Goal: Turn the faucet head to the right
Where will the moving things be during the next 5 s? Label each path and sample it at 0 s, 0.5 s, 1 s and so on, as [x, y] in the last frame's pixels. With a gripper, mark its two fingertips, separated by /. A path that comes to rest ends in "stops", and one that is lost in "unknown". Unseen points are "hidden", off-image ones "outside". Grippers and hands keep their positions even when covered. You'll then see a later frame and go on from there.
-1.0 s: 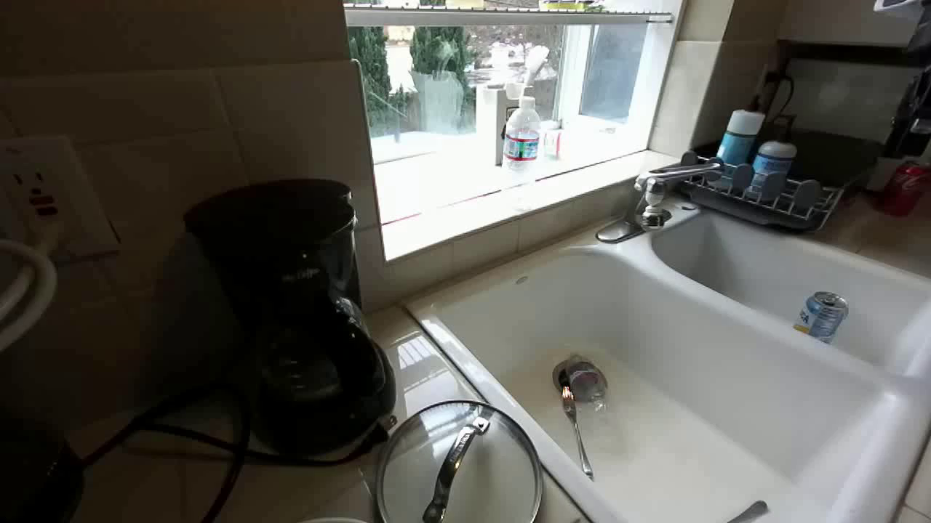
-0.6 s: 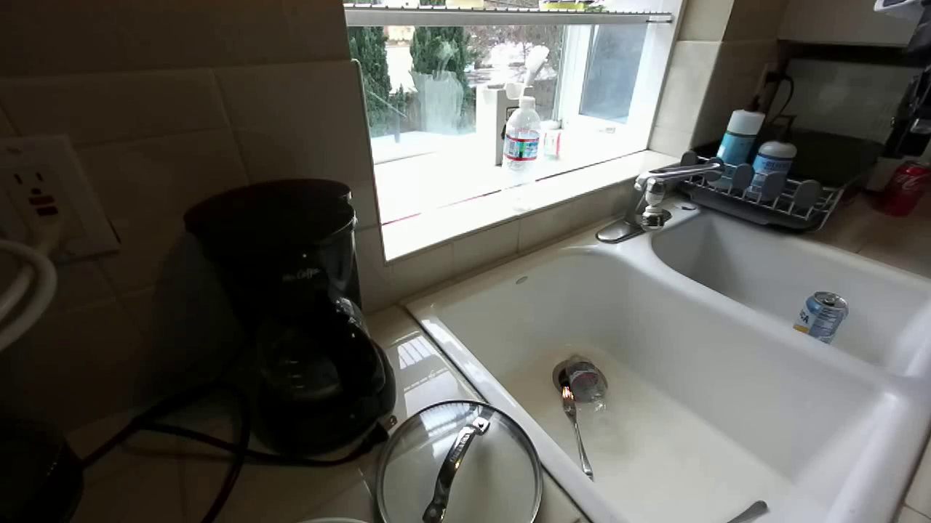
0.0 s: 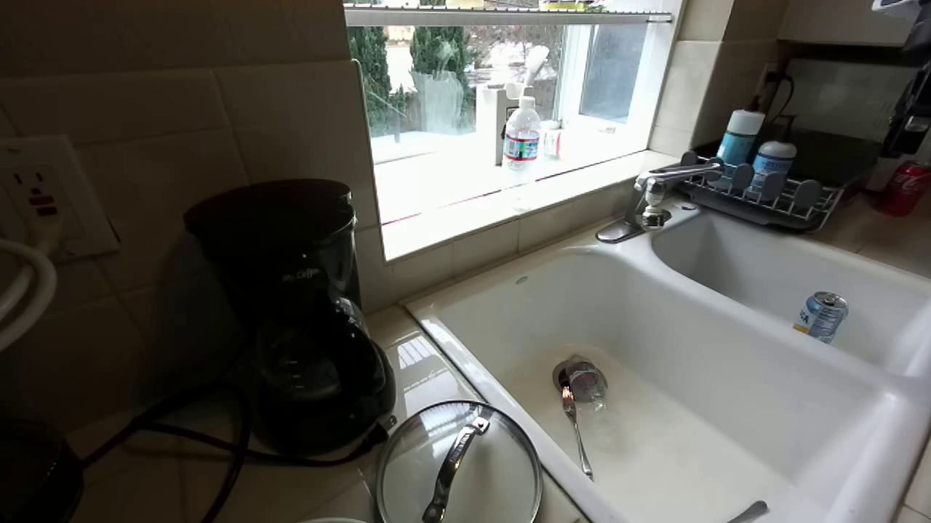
chrome faucet spout: [649, 205] [649, 205] [649, 205] [649, 205] [649, 205] [649, 205] [649, 205] [649, 205] [652, 205] [664, 204] [685, 201]
gripper: [888, 160]/[903, 157] [823, 154]/[799, 142] [751, 146]/[700, 132] [732, 165]/[676, 152] [742, 172]/[681, 161] [731, 173]/[673, 164] [690, 177]/[644, 168] [673, 190]/[630, 182] [667, 193]/[647, 190] [696, 195]/[675, 194] [755, 194]/[737, 197]

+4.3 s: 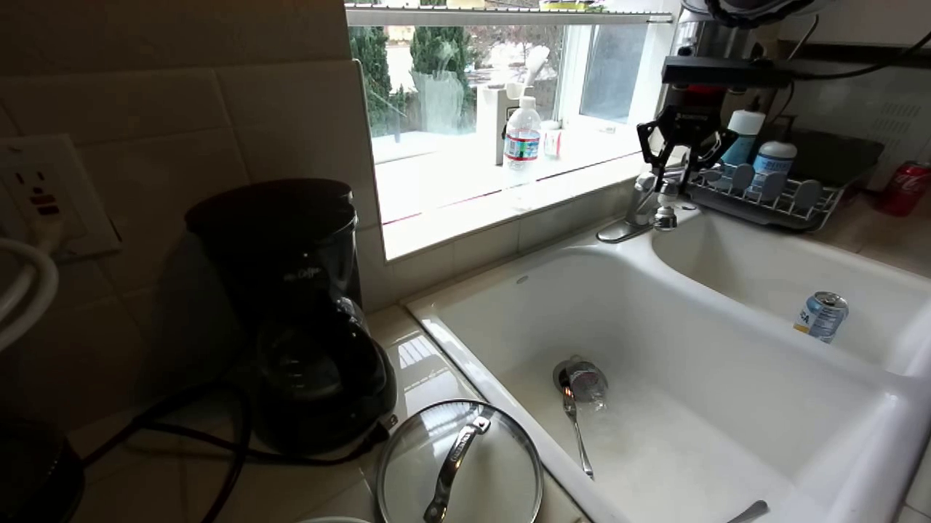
chrome faucet spout: [658, 205] [678, 202] [698, 199] [717, 196] [718, 196] [720, 196] [725, 194] [732, 190] [738, 186] [746, 184] [753, 182]
gripper: [679, 194]/[659, 192] [737, 196]/[718, 197] [776, 189]/[761, 193] [782, 187]/[769, 192] [784, 187]/[770, 192] [784, 188]/[770, 193] [792, 188]/[782, 191] [802, 181]/[796, 186] [808, 174]/[805, 180] [813, 169]/[813, 174] [849, 145]/[837, 156]

